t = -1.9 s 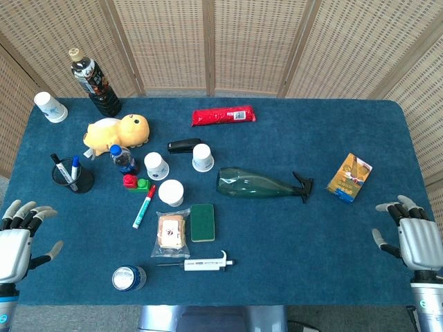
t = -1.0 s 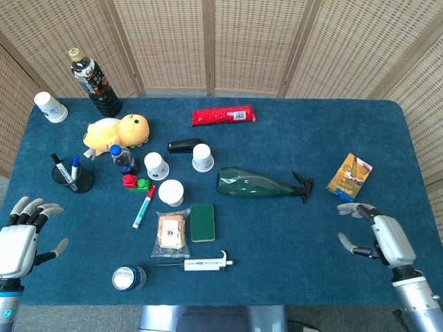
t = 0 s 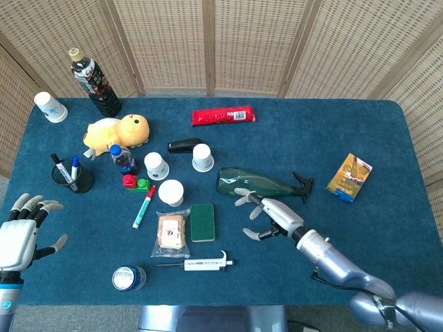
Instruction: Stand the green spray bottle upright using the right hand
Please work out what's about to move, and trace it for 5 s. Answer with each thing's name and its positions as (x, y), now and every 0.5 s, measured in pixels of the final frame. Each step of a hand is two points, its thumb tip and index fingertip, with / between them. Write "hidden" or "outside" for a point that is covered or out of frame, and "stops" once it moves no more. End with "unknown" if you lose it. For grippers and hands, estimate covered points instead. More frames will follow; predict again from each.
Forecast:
green spray bottle: (260, 185) (260, 185) (276, 166) (294, 145) (298, 140) (298, 140) (298, 140) (298, 140) (267, 158) (260, 163) (260, 163)
right robot hand: (244, 230)/(235, 204) (226, 235)/(221, 210) (234, 198)/(234, 174) (259, 164)/(266, 141) (260, 168)/(264, 142) (302, 167)/(305, 134) (318, 166)/(320, 133) (312, 172)/(311, 141) (285, 195)/(280, 162) (276, 199)/(270, 164) (277, 192)/(272, 156)

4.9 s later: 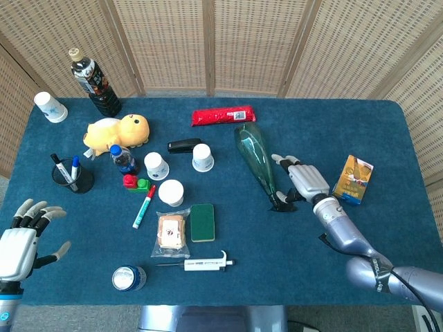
green spray bottle: (260, 163) (260, 163) (260, 163) (261, 163) (265, 161) (281, 161) (282, 161) (282, 161) (282, 161) (282, 161) (283, 168)
left robot hand: (69, 243)/(66, 213) (71, 242)/(68, 213) (70, 243)/(66, 214) (65, 244)/(61, 215) (60, 245)/(56, 216) (65, 244)/(61, 215) (68, 243)/(65, 214) (71, 243)/(68, 214) (69, 242)/(65, 213) stops
right robot hand: (278, 193)/(272, 156) (275, 189)/(273, 155) (253, 185)/(252, 154) (227, 176)/(225, 144) (231, 162)/(230, 128) (271, 153)/(275, 118) (268, 172)/(263, 140) (263, 190)/(248, 161) (261, 190)/(243, 165) (260, 189)/(244, 167) (257, 188)/(243, 168)

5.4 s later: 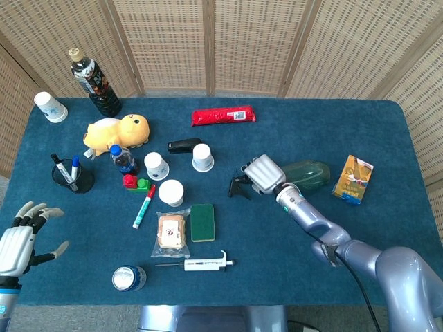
green spray bottle: (284, 177) (271, 165) (280, 156) (287, 149) (293, 155) (295, 159) (295, 162) (295, 163) (296, 162) (297, 162) (294, 168)
left robot hand: (67, 242)/(63, 213) (67, 243)/(63, 214) (71, 245)/(67, 216) (73, 247)/(70, 217) (77, 248)/(74, 218) stops
right robot hand: (253, 186)/(242, 168) (250, 159)/(249, 139) (271, 135)/(281, 115) (291, 128)/(307, 109) (296, 139)/(312, 122) (295, 146)/(311, 129) (296, 151)/(312, 134) (295, 154)/(311, 136) (295, 153)/(304, 135) (294, 152)/(295, 134) (292, 151)/(295, 133)

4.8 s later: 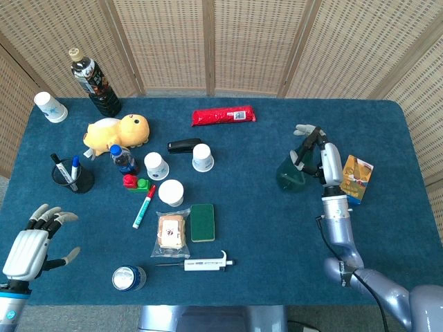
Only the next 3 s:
green spray bottle: (296, 164) (291, 173) stops
right robot hand: (291, 151)/(294, 133) (293, 151)/(296, 132) (291, 154)/(293, 135) (295, 156)/(293, 136) (297, 160)/(296, 140) (305, 165)/(302, 144) (325, 169)/(322, 149)

